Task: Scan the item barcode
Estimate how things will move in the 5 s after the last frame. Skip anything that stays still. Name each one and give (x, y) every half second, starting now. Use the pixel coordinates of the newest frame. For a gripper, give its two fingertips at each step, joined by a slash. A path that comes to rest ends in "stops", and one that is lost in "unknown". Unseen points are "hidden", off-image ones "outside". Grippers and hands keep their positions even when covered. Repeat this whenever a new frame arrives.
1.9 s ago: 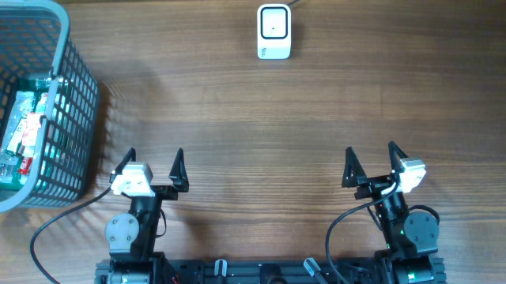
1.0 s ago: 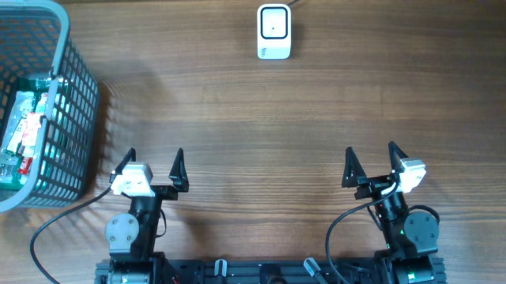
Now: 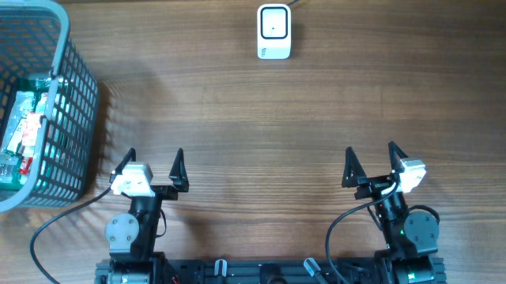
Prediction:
robot's left gripper: (134, 149)/(177, 150) (134, 149)/(177, 150) (134, 149)/(177, 150) (134, 149)/(177, 150) (134, 149)/(177, 150) (129, 144)/(175, 148) (93, 106)/(153, 111) (64, 31)/(131, 37) outside outside outside/(31, 107)

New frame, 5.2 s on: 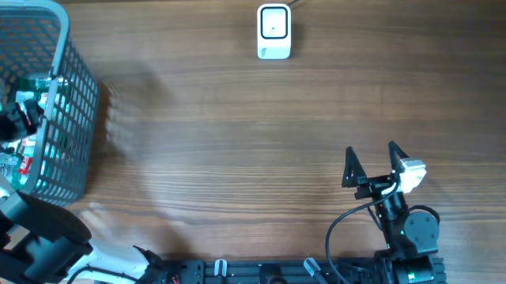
teal and pink tissue pack: (32, 133) hidden hidden hidden hidden hidden (114, 62) (208, 100) (259, 120) (271, 121) (272, 121)
robot's left gripper: (1, 130)/(46, 118) (22, 141)/(62, 129) (34, 143)/(71, 132) (44, 140)/(65, 133) outside/(12, 90) outside (114, 77)/(141, 72) (205, 113)/(227, 113) (258, 128)/(279, 131) (252, 127)/(288, 133) (253, 107)/(294, 115)

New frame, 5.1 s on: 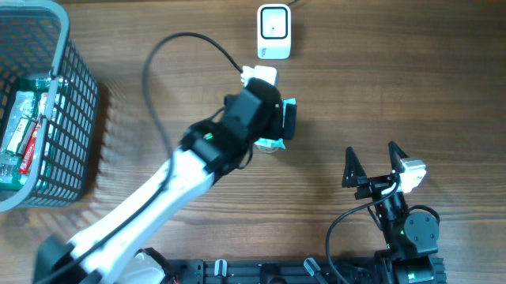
red coffee stick sachet: (31, 148) (31, 148) (31, 148) (31, 148) (31, 148) (31, 146) (31, 144) (31, 144) (34, 145) (39, 142) (44, 138)
robot's left gripper: (251, 98)/(294, 107) (12, 50)/(74, 24) outside outside/(23, 128) outside/(43, 142) (3, 134)/(47, 141) (2, 138)/(45, 140) (6, 141)/(46, 138) (7, 139)/(47, 136) (15, 136)/(53, 134) (18, 137)/(56, 135)

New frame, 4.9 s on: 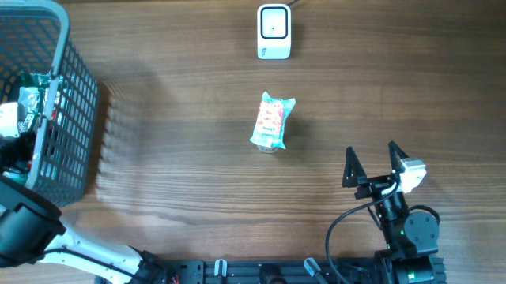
green 3M gloves package: (32, 129) (32, 128) (34, 126) (35, 126) (35, 126) (35, 126) (35, 126) (35, 125) (36, 124) (37, 122) (36, 119)
red coffee stick sachet: (43, 139) (46, 136) (51, 134) (51, 134) (53, 134) (53, 134) (51, 133) (51, 133) (57, 132) hidden hidden
robot's left gripper: (17, 137)/(55, 135) (21, 137)/(59, 135) (21, 124)/(61, 123) (22, 125)/(62, 124) (32, 129)/(70, 128) (31, 130)/(69, 130) (31, 131)/(63, 131) (29, 129)/(67, 129) (37, 126)/(76, 128) (43, 123)/(71, 124) (51, 120)/(54, 120)

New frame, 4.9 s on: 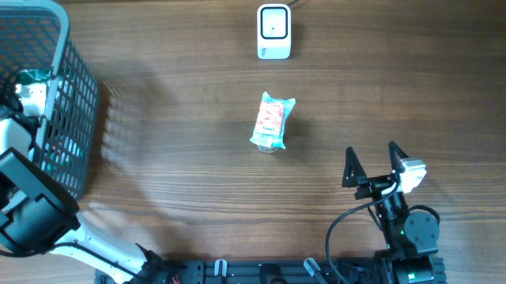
green 3M gloves package: (37, 121) (33, 112) (26, 88) (39, 77) (135, 113) (180, 132) (168, 128) stops
red coffee stick sachet: hidden hidden hidden hidden (174, 122) (186, 129) (206, 140) stops
robot's left gripper: (52, 122)/(55, 122) (32, 106)/(35, 105) outside outside/(4, 10) (150, 80)/(155, 81) (186, 126)/(192, 128) (167, 118)/(204, 125) (116, 113)/(157, 99) (102, 117)/(142, 99) stops

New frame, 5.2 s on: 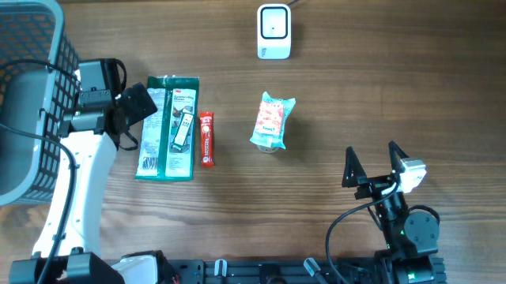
robot's right gripper: (349, 149)/(388, 143) (349, 149)/(388, 143) (349, 149)/(388, 143) (349, 149)/(388, 143) (349, 149)/(388, 143) (349, 149)/(388, 143) (349, 149)/(388, 143) (350, 148)/(389, 143) (351, 148)/(387, 144) (346, 152)/(380, 148) (362, 139)/(402, 134)

